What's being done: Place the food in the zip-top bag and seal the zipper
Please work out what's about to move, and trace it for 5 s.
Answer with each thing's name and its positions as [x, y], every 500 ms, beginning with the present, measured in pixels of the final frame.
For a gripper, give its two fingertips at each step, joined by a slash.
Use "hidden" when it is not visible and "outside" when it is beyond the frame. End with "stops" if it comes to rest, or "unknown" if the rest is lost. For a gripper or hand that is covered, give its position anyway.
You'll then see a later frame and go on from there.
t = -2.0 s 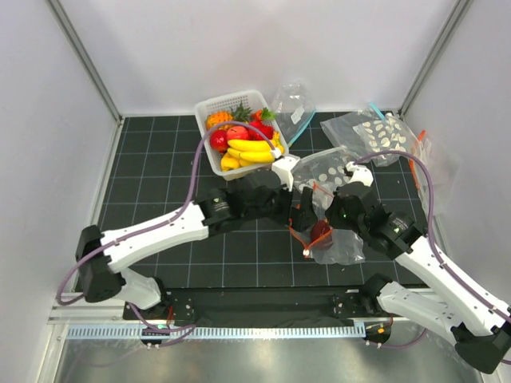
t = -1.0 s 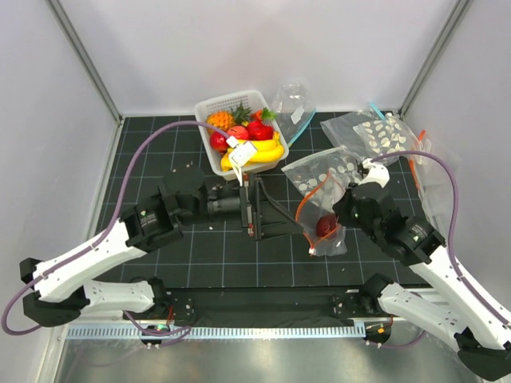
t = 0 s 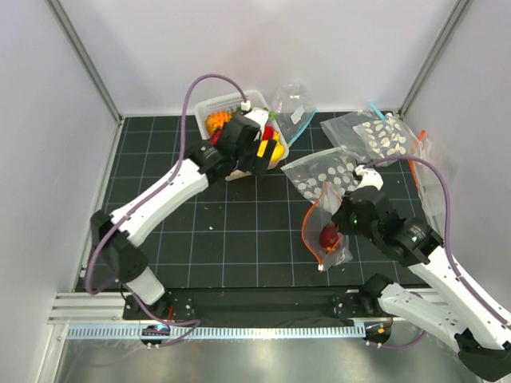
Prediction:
clear zip-top bag with orange zipper: [327, 227] [323, 227] [323, 227] [322, 227] [320, 225] [317, 223] [311, 217] [311, 218] [311, 219] [309, 217] [305, 212]
dark red fruit: [330, 237] [326, 238] [323, 239] [323, 238] [322, 238] [319, 235] [312, 228] [312, 228] [312, 227] [306, 223] [301, 218]
yellow banana bunch: [255, 149] [258, 152] [257, 156] [256, 157] [260, 150] [267, 158] [282, 200] [287, 218] [284, 222] [280, 217] [276, 214]
robot's left gripper: [235, 153]/[263, 165] [245, 134]/[266, 153] [252, 140]/[270, 158] [255, 152]/[272, 166] [257, 142]/[272, 153] [261, 153]/[275, 161] [283, 200]/[290, 214] [290, 230]/[293, 242] [287, 221]/[296, 228] [284, 214]/[298, 217] [277, 206]/[293, 208]
robot's right gripper: [334, 217]/[335, 217] [332, 216]/[333, 216] [329, 217]/[330, 217] [329, 217]/[330, 217] [329, 217]/[330, 217] [325, 212]/[326, 212] [318, 206]/[319, 206] [315, 201]/[316, 201] [313, 208]/[315, 208] [306, 216]/[307, 215] [299, 214]/[300, 214]

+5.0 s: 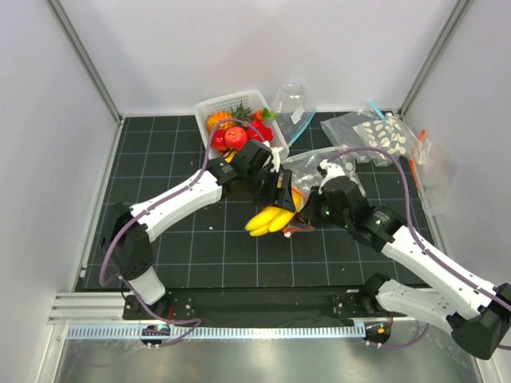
clear zip-top bag with orange zipper: [305, 212] [300, 208] [298, 209] [316, 240] [318, 245] [321, 246] [322, 247] [322, 243] [315, 237] [310, 233] [306, 228]
dark red fruit: [301, 218] [296, 216] [292, 215] [313, 252] [317, 254] [320, 255] [323, 256] [324, 254] [323, 249] [318, 247] [313, 245]
yellow banana bunch: [276, 214] [274, 211] [274, 210] [280, 229] [280, 233] [283, 235] [286, 236] [289, 234] [290, 227] [290, 223] [294, 223]
robot's left gripper: [277, 207]/[294, 209] [274, 201]/[291, 202] [275, 200]/[294, 200] [270, 189]/[296, 187] [248, 212]/[271, 221] [247, 213]/[262, 236] [260, 223]/[266, 249] [270, 240]/[271, 247] [278, 227]/[280, 233] [285, 219]/[289, 223] [293, 217]/[297, 220]

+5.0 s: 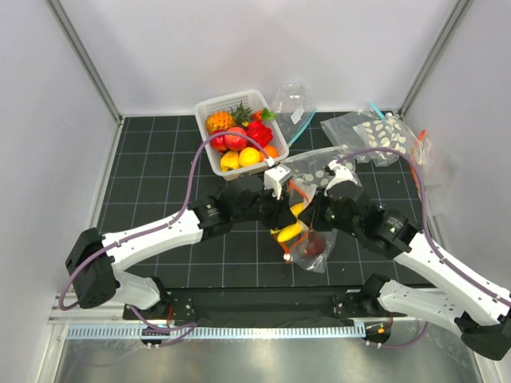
clear zip-top bag with orange zipper: [306, 228] [292, 219] [298, 223] [299, 223] [299, 216] [298, 204] [313, 218] stops
dark red fruit: [313, 245] [291, 248] [295, 253] [296, 252] [288, 241] [275, 222] [308, 243] [319, 251] stops
yellow banana bunch: [294, 223] [302, 219] [307, 221] [309, 220] [305, 212] [299, 200] [322, 215] [330, 220] stops
robot's left gripper: [293, 217]/[297, 220] [293, 206]/[309, 216] [266, 189]/[292, 202] [264, 201]/[287, 206] [283, 202]/[284, 202] [298, 186]/[298, 187] [302, 200]/[305, 201] [267, 198]/[292, 206] [233, 171]/[262, 175] [221, 149]/[248, 151] [221, 141]/[246, 141]
robot's right gripper: [300, 216]/[301, 216] [304, 202]/[304, 202] [309, 204]/[310, 205] [314, 205]/[314, 205] [319, 206]/[320, 206] [324, 204]/[325, 204] [338, 194]/[339, 194] [327, 203]/[328, 203] stops

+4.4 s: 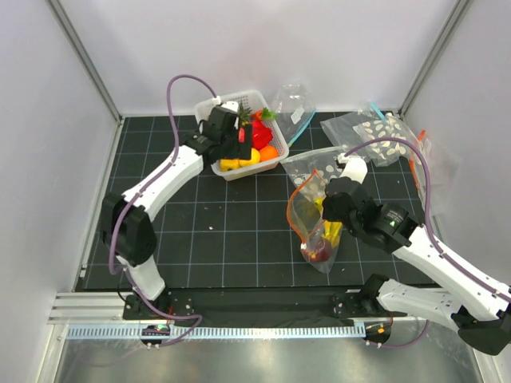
red apple: [236, 138] [237, 138] [238, 139] [240, 133] [272, 180] [296, 210] [313, 215] [318, 224] [318, 227] stops
robot's left gripper: [220, 151]/[248, 152] [221, 141]/[246, 141] [231, 137]/[247, 137] [229, 134]/[248, 133] [263, 178]/[280, 184] [287, 208]/[304, 217] [303, 206]/[322, 217] [307, 219]/[325, 232] [301, 210]/[327, 228] [285, 199]/[312, 217] [232, 162]/[263, 170]
robot's right gripper: [325, 202]/[326, 202] [323, 201]/[324, 201] [322, 201]/[323, 201] [321, 202]/[322, 202] [317, 204]/[318, 204] [322, 204]/[323, 204] [331, 205]/[332, 206] [334, 205]/[335, 205] [335, 205]/[336, 205] stops

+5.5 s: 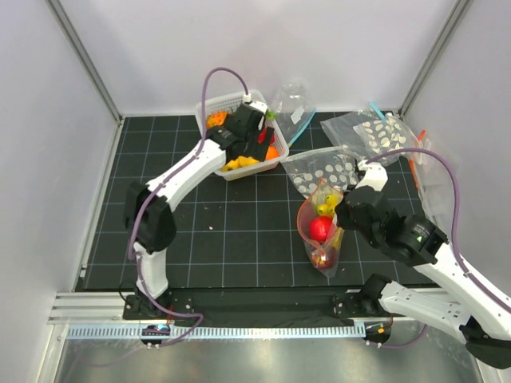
yellow lemon: [249, 156] [249, 156] [248, 152] [248, 148] [266, 170] [293, 201] [309, 223] [312, 232] stops
robot's left gripper: [233, 144]/[260, 153] [238, 147]/[262, 156] [243, 151]/[259, 156] [238, 131]/[256, 135] [255, 153]/[271, 156] [293, 191]/[306, 199] [305, 205]/[321, 214] [305, 216]/[330, 232] [277, 193]/[306, 209] [236, 155]/[265, 160] [239, 137]/[266, 144]

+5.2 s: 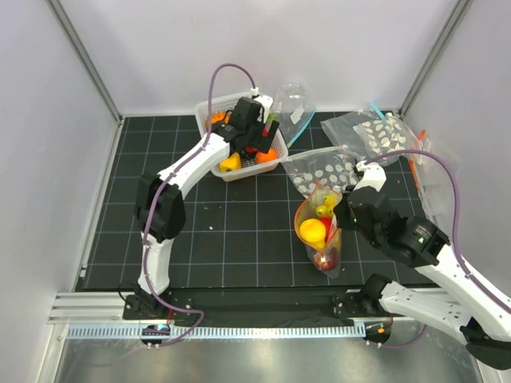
clear zip-top bag with orange zipper: [320, 228] [316, 227] [315, 227] [315, 227] [317, 228] [320, 229] [323, 230] [326, 231] stops
dark red fruit: [325, 259] [323, 259] [323, 258] [323, 258] [325, 258] [327, 257] [331, 256] [336, 256] [342, 255] stops
yellow banana bunch: [330, 220] [328, 219] [326, 219] [327, 219] [327, 219] [328, 219] [331, 218] [335, 218] [338, 218] stops
red apple: [323, 229] [321, 229] [320, 229] [320, 229] [321, 229] [323, 230] [327, 231] [331, 233] [335, 235] stops
red bell pepper: [258, 140] [258, 141] [260, 139] [260, 134] [288, 173] [309, 203] [320, 218] [322, 221] [325, 224] [324, 226] [322, 228]
robot's left gripper: [243, 134]/[267, 145] [247, 127]/[265, 145] [251, 131]/[263, 144] [255, 127]/[272, 140] [281, 185]/[298, 200] [307, 211]/[323, 225] [312, 210]/[330, 222] [316, 208]/[335, 219] [318, 214]/[335, 225] [316, 211]/[340, 227] [292, 208]/[318, 225]
robot's right gripper: [336, 209]/[337, 209] [328, 206]/[329, 206] [324, 205]/[325, 205] [325, 205]/[326, 205] [328, 205]/[329, 205] [330, 206]/[331, 206] [338, 206]/[339, 206] [341, 207]/[342, 207] stops

